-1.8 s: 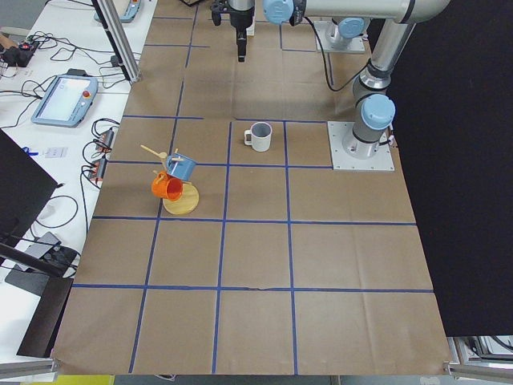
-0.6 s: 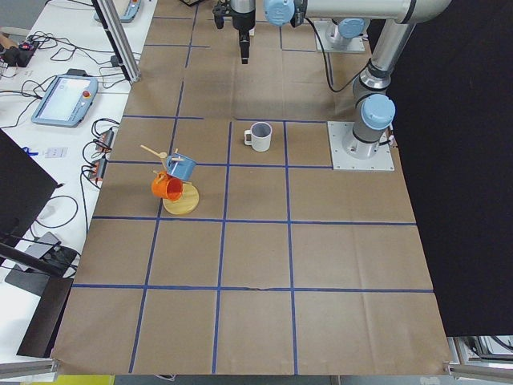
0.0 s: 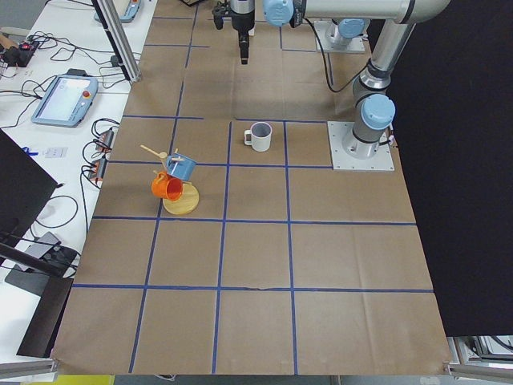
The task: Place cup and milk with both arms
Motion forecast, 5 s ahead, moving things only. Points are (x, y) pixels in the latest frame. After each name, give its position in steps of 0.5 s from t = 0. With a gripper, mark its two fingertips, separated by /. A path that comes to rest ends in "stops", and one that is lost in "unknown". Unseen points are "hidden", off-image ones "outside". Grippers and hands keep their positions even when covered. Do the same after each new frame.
white mug: (260, 136) (260, 136) (260, 136) (260, 136) (260, 136) (260, 136) (260, 136) (257, 133) (245, 120) (233, 107) (215, 94)
robot's left gripper: (244, 64)/(244, 48) (245, 67)/(244, 51) (251, 89)/(248, 73) (255, 115)/(252, 98) (258, 136)/(257, 119) (259, 145)/(259, 128) (263, 147)/(263, 131) (264, 145)/(264, 138) (260, 139)/(260, 139) (241, 114)/(241, 114) (215, 95)/(215, 95)

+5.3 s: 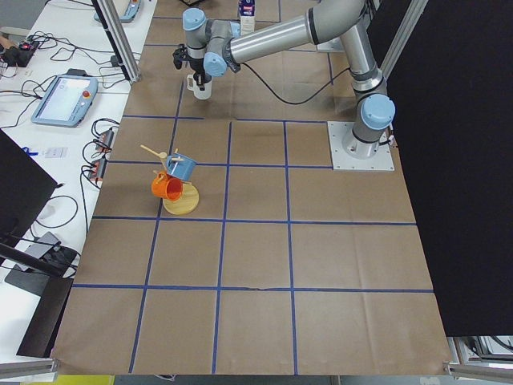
white mug: (201, 86) (199, 82) (196, 77) stops
robot's left gripper: (203, 90)/(203, 89) (198, 78)/(198, 78) (197, 79)/(197, 78) (197, 80)/(197, 79) (196, 83)/(197, 75) (195, 71)/(196, 58) (197, 58)/(200, 43) (209, 55)/(212, 39) (227, 51)/(230, 35) (238, 64)/(240, 49) (241, 64)/(242, 49)
robot's right gripper: outside outside outside outside outside outside outside outside outside (247, 0)/outside (246, 3)/outside

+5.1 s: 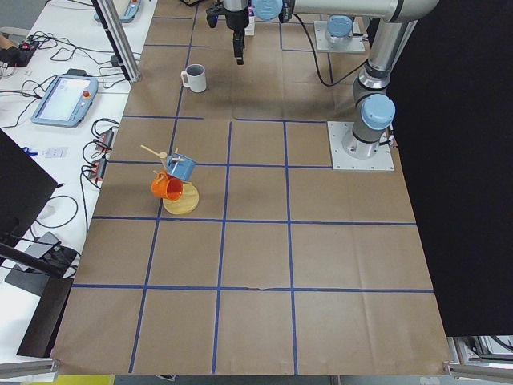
blue and white milk carton: (247, 15) hidden hidden hidden (209, 22) (202, 38) (197, 52) (194, 57) (191, 58) stops
robot's left gripper: (241, 64)/(242, 49) (240, 67)/(241, 52) (239, 67)/(240, 52) (239, 67)/(240, 52) (240, 68)/(240, 53) (241, 67)/(241, 51) (243, 62)/(243, 46) (252, 65)/(253, 49) (269, 66)/(268, 50) (278, 68)/(277, 52) (276, 70)/(274, 55)
robot's right gripper: (245, 3)/outside (243, 3)/outside outside outside (209, 1)/outside (197, 30)/(198, 23) (192, 45)/(194, 37) (190, 46)/(193, 35) (195, 25)/(198, 12) outside outside

